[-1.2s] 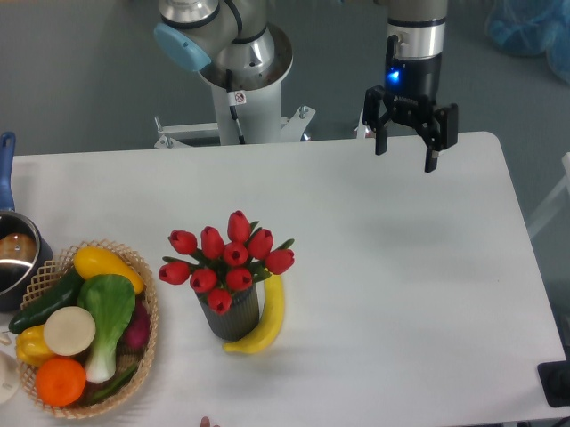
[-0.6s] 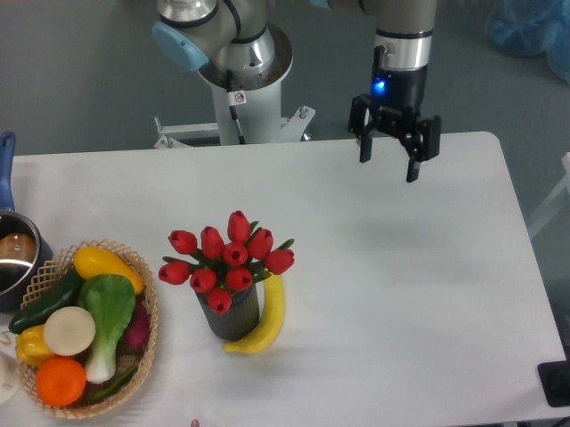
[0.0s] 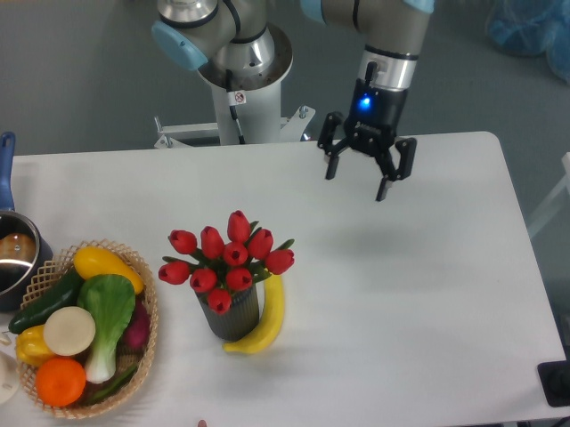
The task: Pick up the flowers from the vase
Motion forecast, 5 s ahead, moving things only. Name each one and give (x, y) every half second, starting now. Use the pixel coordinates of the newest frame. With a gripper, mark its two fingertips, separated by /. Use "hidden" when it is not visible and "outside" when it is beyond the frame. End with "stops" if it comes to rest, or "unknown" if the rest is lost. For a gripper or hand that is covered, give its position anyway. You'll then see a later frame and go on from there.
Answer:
red tulip bouquet: (227, 264) (227, 264) (227, 264) (227, 264) (227, 264) (227, 264) (227, 264) (226, 265) (219, 265) (212, 266) (210, 264)
gripper: (381, 197)/(334, 178) (336, 221)/(290, 194) (299, 236)/(257, 204) (280, 237)/(239, 202) (283, 255)/(242, 218) (274, 272)/(235, 232) (262, 278)/(225, 237) (246, 287)/(212, 245) (240, 288)/(212, 253) (229, 284)/(210, 260) (225, 281)/(210, 262)

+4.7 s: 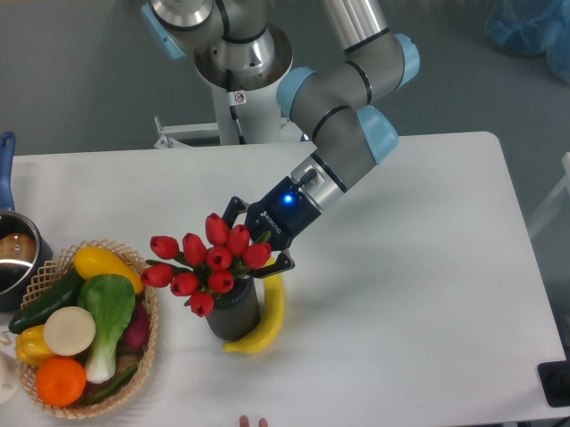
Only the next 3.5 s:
red tulip bouquet: (208, 266) (211, 263) (219, 254) (228, 227) (229, 204) (239, 183) (282, 166) (360, 163)
gripper: (226, 283)/(210, 262) (224, 278)/(211, 261) (232, 270)/(217, 253) (240, 247)/(224, 229) (241, 231)/(223, 212) (236, 213)/(217, 193) (281, 195)/(259, 174) (389, 194)/(365, 178)

